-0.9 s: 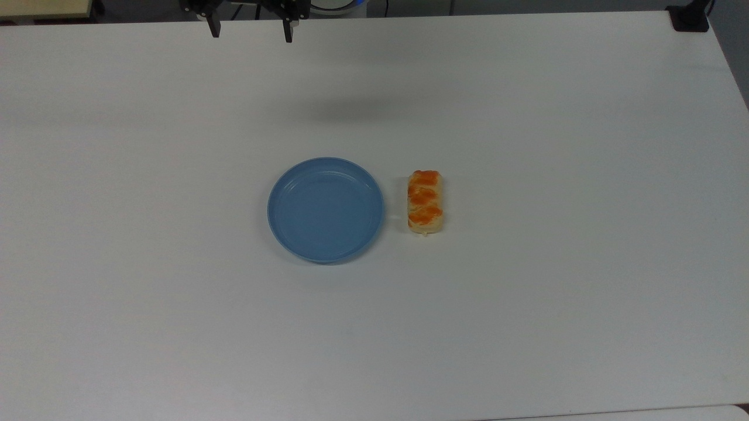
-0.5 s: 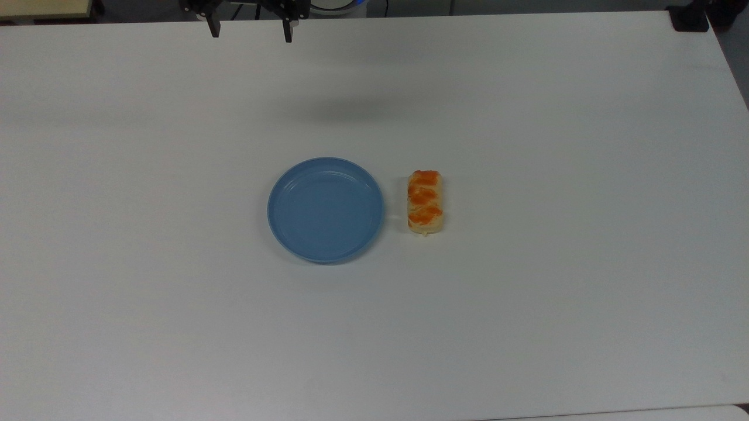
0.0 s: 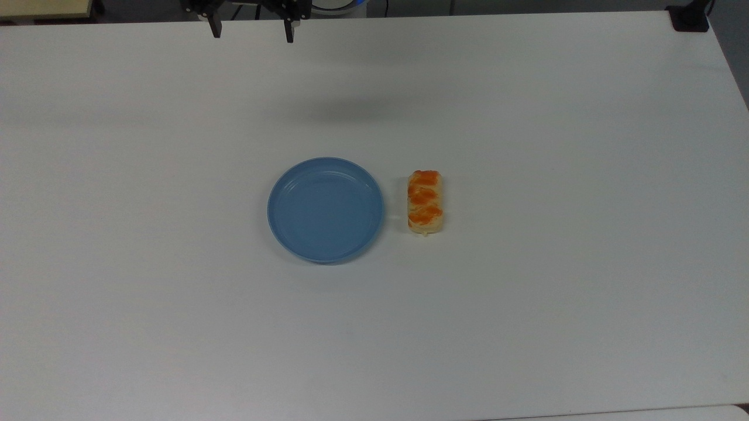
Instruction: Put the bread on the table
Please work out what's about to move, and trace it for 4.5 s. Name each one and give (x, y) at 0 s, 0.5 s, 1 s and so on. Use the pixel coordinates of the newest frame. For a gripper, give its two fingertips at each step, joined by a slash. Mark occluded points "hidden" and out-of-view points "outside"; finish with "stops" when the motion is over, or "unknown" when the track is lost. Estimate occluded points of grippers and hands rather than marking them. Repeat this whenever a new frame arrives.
gripper: (222, 32)/(287, 37) (228, 38)/(293, 43) (263, 70)/(326, 75) (351, 136)/(408, 142) (400, 178)/(452, 183) (406, 194)/(453, 198) (423, 200)/(439, 201) (410, 186)/(427, 187) (406, 184)/(437, 186) (391, 178)/(444, 182)

